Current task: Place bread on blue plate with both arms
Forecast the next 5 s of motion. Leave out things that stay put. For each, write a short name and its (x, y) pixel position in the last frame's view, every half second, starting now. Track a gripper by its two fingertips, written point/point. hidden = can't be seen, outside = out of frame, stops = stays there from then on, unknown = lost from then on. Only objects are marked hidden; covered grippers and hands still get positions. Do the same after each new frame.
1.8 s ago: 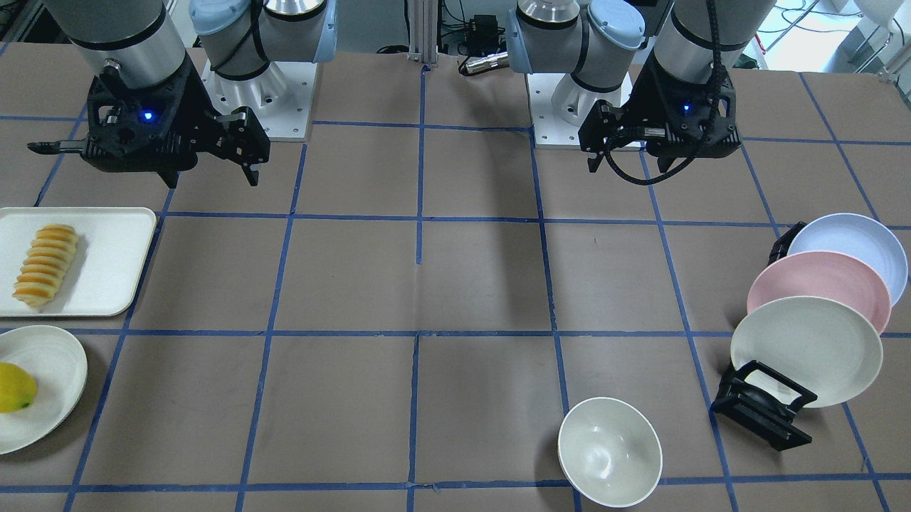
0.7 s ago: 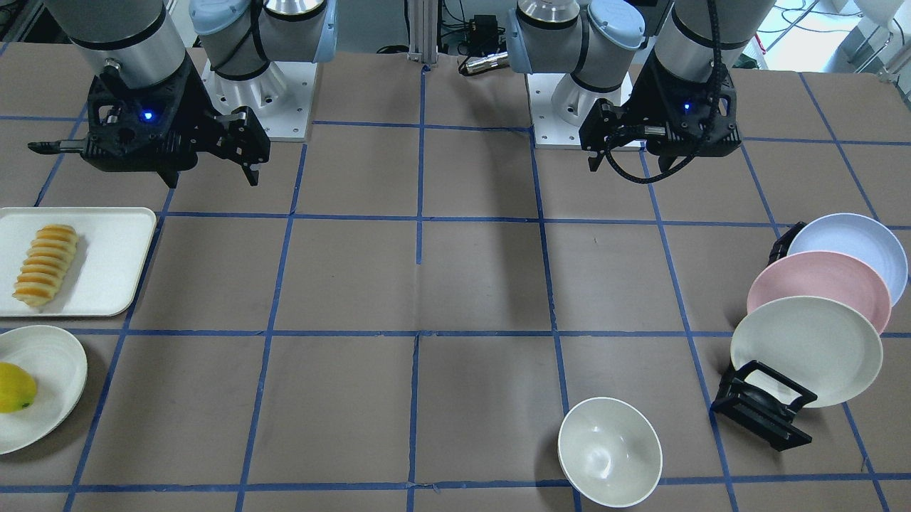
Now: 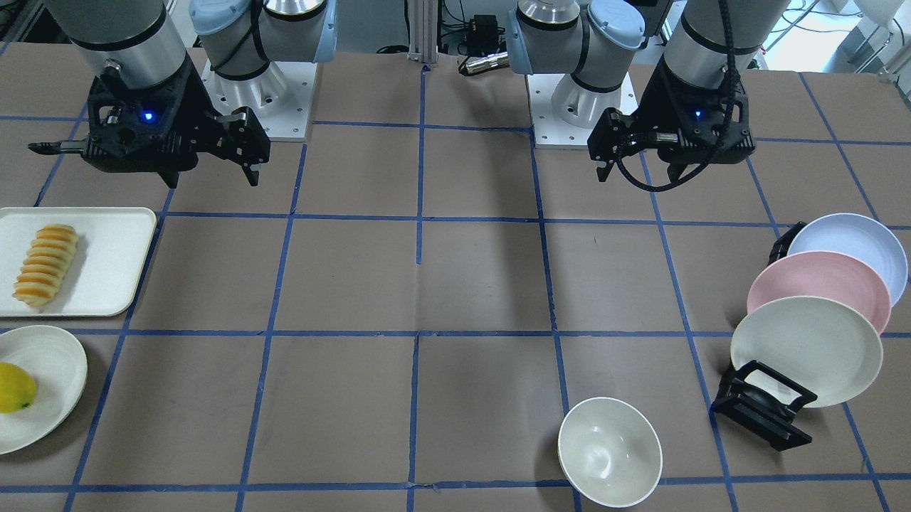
robot's left gripper: (667, 176)/(603, 176) (702, 178)/(640, 183) (751, 173)/(691, 183) (839, 159)/(782, 171) (907, 154)/(856, 163) outside/(904, 180) outside/(910, 214) outside/(899, 240) (909, 253)/(882, 257) (893, 258)/(868, 263) (885, 258)/(862, 264)

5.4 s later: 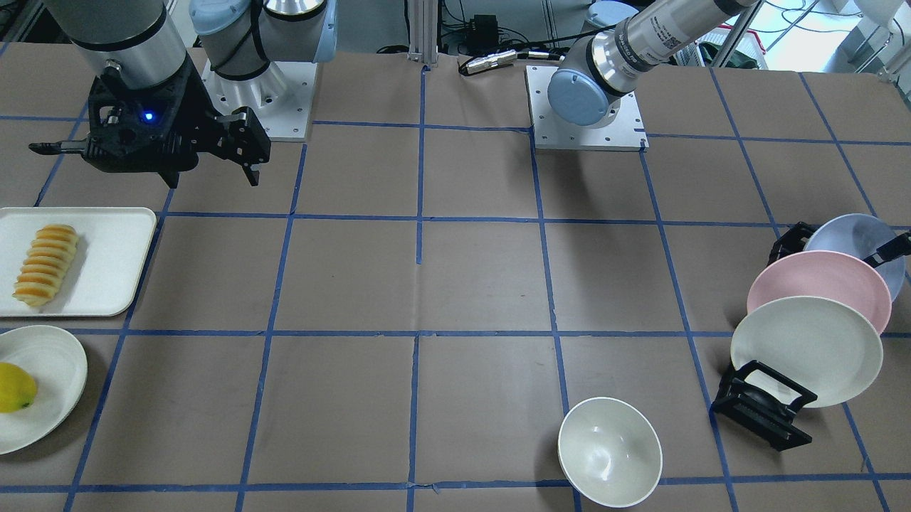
blue plate: (853, 263) (857, 265) (861, 267) (871, 247) (888, 208) (880, 188) (821, 204) (749, 225) (584, 273) (446, 311) (416, 318)
robot's left gripper: (877, 261)/(863, 266) (881, 262)/(875, 264) (910, 265)/(910, 265) outside outside outside outside (820, 223)/(820, 223) (630, 293)/(630, 293) (507, 319)/(507, 319) (471, 329)/(471, 329)
robot's right gripper: (253, 180)/(179, 182) (253, 180)/(179, 182) (253, 180)/(179, 182) (253, 180)/(179, 182) (253, 180)/(179, 182) (253, 180)/(179, 182) (253, 180)/(179, 182) (253, 180)/(179, 182) (253, 180)/(179, 182) (230, 183)/(156, 188) (127, 210)/(58, 219)

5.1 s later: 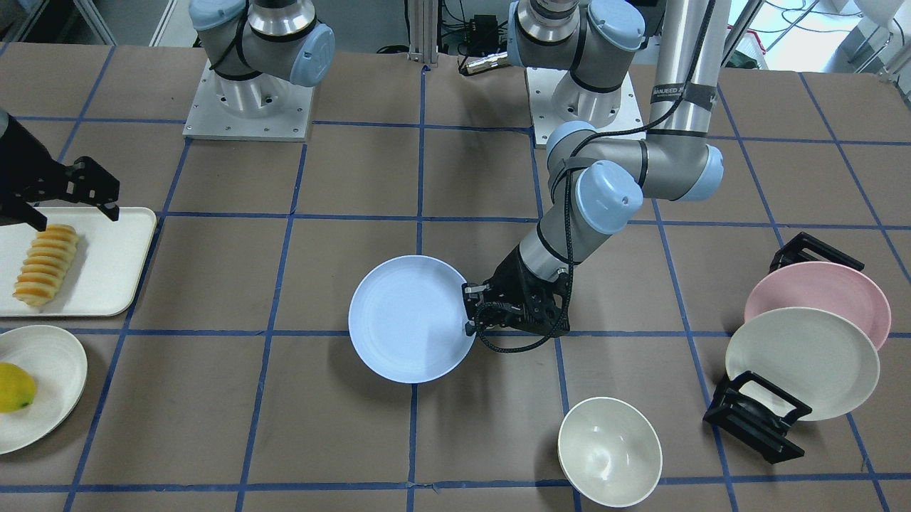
ridged bread loaf: (46, 265) (46, 265) (46, 265) (44, 262) (41, 258) (43, 253) (125, 257) (207, 260) (280, 273) (346, 293) (405, 310)
robot's left gripper: (468, 331)/(468, 331) (456, 333)/(456, 333) (461, 340)/(454, 338) (510, 348)/(461, 340) (572, 331)/(516, 331) (647, 256)/(581, 258) (669, 198)/(602, 200) (668, 176)/(602, 174) (681, 173)/(615, 170) stops
robot's right gripper: (114, 216)/(46, 226) (70, 240)/(9, 246) (60, 260)/(4, 266) (66, 270)/(12, 276) (64, 275)/(24, 279) (40, 257)/(29, 258) (55, 248)/(43, 248) (177, 265)/(166, 266) (331, 294)/(321, 294) (403, 312)/(393, 313) (409, 318)/(391, 320)

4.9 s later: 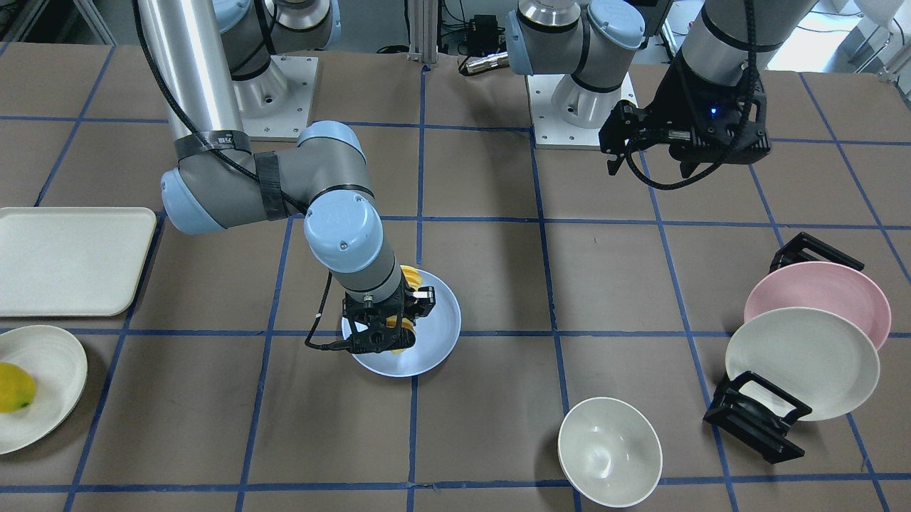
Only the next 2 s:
robot's right gripper: (407, 319)/(393, 321) (413, 317)/(359, 322) (341, 298)/(275, 300) (277, 206)/(202, 213) (261, 200)/(186, 206)

